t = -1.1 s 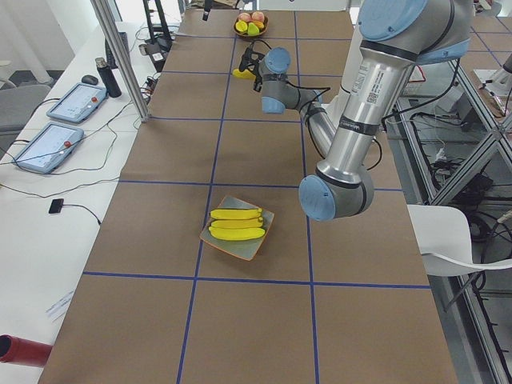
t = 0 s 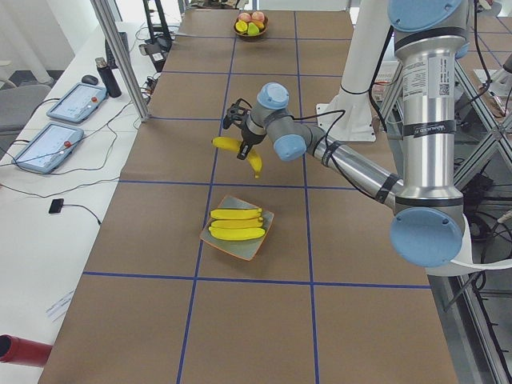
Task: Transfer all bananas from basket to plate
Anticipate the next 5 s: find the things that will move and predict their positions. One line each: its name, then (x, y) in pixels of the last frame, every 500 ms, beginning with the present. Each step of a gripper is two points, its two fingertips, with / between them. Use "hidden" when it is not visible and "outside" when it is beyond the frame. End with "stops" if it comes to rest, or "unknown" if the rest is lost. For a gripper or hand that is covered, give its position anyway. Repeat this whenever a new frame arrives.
yellow banana: (242, 152) (236, 171) (231, 190) (225, 210) (226, 211) (234, 215) (239, 219) (237, 217) stops
robot's left gripper: (239, 158)/(244, 149) (229, 191)/(238, 186) (220, 209)/(230, 205) (222, 216)/(232, 213) (225, 215)/(235, 211) (222, 216)/(239, 209) (222, 214)/(243, 206) (219, 213)/(240, 202) (206, 234)/(223, 213) (222, 264)/(230, 236) (238, 273)/(243, 244)
robot's right gripper: (223, 9)/(218, 3) (223, 10)/(218, 3) (223, 10)/(218, 3) (223, 9)/(218, 3) (223, 9)/(218, 3) (223, 9)/(218, 2) (223, 9)/(218, 2) (223, 7)/(219, 1) (228, 5)/outside outside outside

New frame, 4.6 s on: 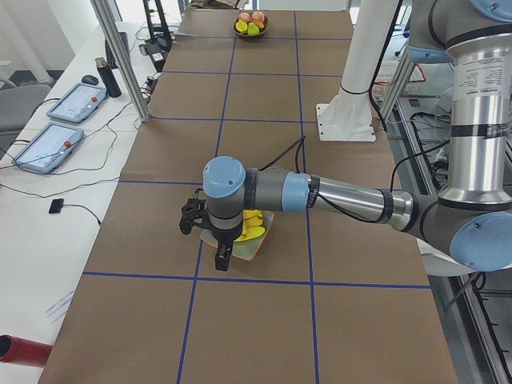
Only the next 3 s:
robot's left gripper: (224, 266)/(232, 237) (239, 273)/(244, 243) (246, 274)/(251, 245) (249, 277)/(253, 247) (255, 282)/(258, 252) (259, 285)/(262, 254) (261, 288)/(263, 257)
robot's right gripper: outside outside outside (244, 2)/outside (246, 4)/outside stops

